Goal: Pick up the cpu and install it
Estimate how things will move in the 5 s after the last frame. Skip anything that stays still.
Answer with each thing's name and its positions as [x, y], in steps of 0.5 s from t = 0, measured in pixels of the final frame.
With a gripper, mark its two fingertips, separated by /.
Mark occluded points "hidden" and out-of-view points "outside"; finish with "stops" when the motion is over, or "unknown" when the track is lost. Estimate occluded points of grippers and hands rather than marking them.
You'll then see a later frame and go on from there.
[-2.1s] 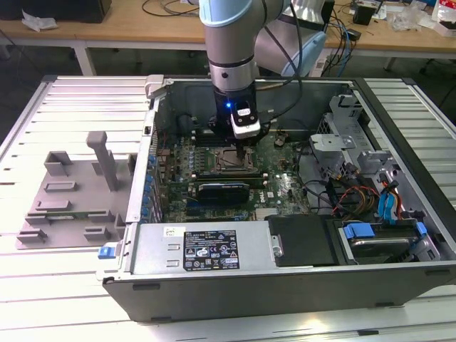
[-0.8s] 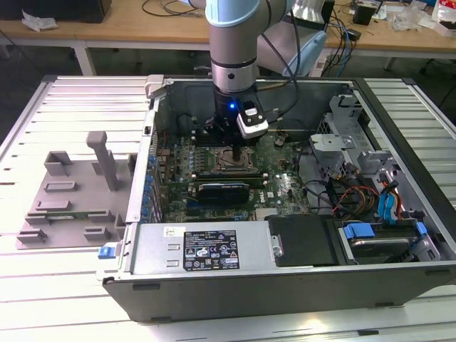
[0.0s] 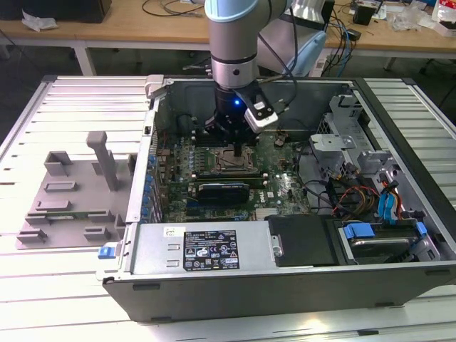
gripper: [238, 154]/[238, 154] [238, 155]/[238, 155] [235, 156]/[235, 156] [232, 156]/[232, 156] [229, 156]/[229, 156] [227, 156]/[226, 156] [223, 156]/[223, 156] [221, 156]/[221, 156] [221, 155]/[221, 155] [221, 154]/[221, 154] [227, 153]/[227, 153]

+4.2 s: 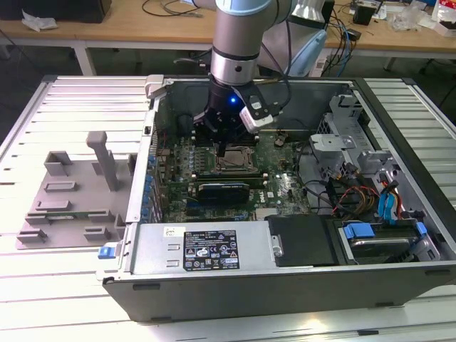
gripper: [221, 155]/[221, 155] [221, 153]/[221, 153] [230, 153]/[230, 153] [242, 154]/[242, 154] [244, 160]/[244, 160] [245, 165]/[244, 165] [244, 165]/[244, 165] [236, 165]/[236, 165] [232, 167]/[232, 167] [231, 168]/[230, 169] [229, 169]/[229, 169]

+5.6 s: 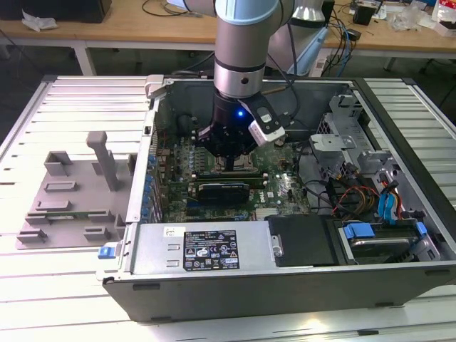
gripper: [229, 169]/[229, 169] [229, 169]/[229, 169] [229, 169]/[229, 169] [227, 169]/[227, 169] [225, 170]/[225, 170] [224, 169]/[224, 169] [224, 169]/[224, 169] [223, 169]/[223, 169] [223, 170]/[223, 170] [222, 168]/[221, 168] [218, 168]/[217, 168]

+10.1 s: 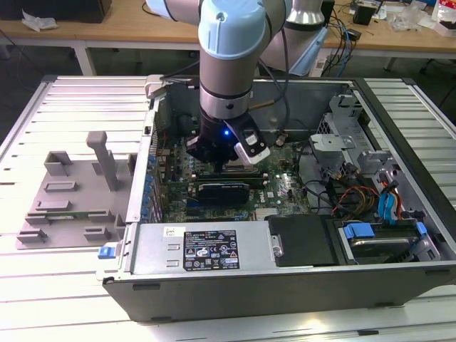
gripper: [219, 170]/[218, 170] [219, 171]/[218, 171] [216, 170]/[216, 170] [214, 169]/[213, 169] [213, 169]/[213, 169] [214, 169]/[214, 169] [215, 170]/[214, 170] [214, 171]/[214, 171] [214, 170]/[214, 170] [214, 162]/[214, 162] [224, 162]/[224, 162]

